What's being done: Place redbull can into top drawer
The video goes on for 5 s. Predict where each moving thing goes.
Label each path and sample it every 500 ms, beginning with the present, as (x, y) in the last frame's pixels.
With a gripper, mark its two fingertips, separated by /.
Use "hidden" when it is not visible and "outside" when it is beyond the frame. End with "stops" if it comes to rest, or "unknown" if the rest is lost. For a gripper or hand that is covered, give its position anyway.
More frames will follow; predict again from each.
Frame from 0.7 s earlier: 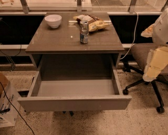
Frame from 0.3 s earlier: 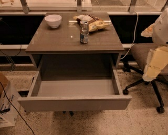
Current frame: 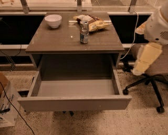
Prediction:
robot gripper with yellow fingers: (136, 74)/(136, 67) (124, 62)/(125, 56) (114, 53)/(115, 47) (107, 46)/(108, 41) (104, 44)/(105, 39) (98, 45)/(100, 39) (91, 43)/(93, 37) (84, 40)/(86, 34) (76, 37)/(80, 31) (77, 33)/(79, 29) (78, 32)/(81, 28)

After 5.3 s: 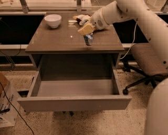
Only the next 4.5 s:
silver and blue Red Bull can: (87, 33) (86, 42) (83, 56) (80, 62) (77, 67) (76, 73) (75, 76) stops
robot gripper with yellow fingers: (79, 32)/(81, 28) (78, 42)/(80, 37) (75, 55)/(78, 49) (73, 61)/(76, 55) (70, 66)/(73, 61) (69, 71)/(72, 66) (68, 74)/(71, 69) (68, 75)/(71, 69) stops

